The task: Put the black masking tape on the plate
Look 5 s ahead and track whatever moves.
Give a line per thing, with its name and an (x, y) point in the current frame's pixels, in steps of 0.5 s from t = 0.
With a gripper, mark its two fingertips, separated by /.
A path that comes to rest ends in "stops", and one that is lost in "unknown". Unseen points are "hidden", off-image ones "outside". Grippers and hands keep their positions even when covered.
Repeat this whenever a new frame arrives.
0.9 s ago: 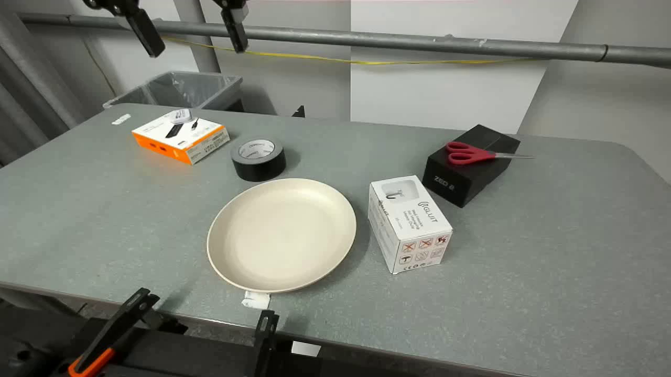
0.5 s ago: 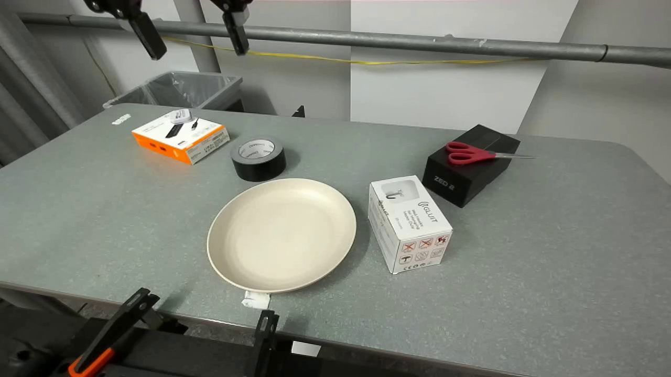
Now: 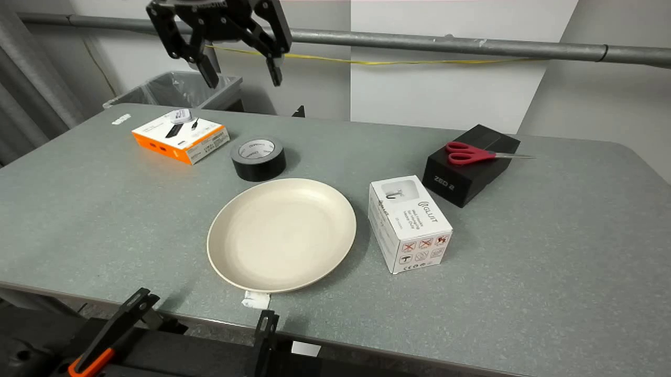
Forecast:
black tape roll: (258, 159) (258, 159) (258, 159) (258, 159) (259, 152) (259, 144) (260, 136) (264, 158) (275, 200) (280, 215) (283, 221)
black two-finger gripper: (213, 87)/(278, 85) (237, 104)/(294, 102) (243, 110)/(295, 109) (257, 140)/(301, 142) (263, 139)/(296, 141) (269, 137)/(291, 139) (275, 134)/(286, 136) (281, 155)/(297, 158) (292, 200)/(308, 205) (296, 217)/(312, 222) (295, 219)/(328, 227)

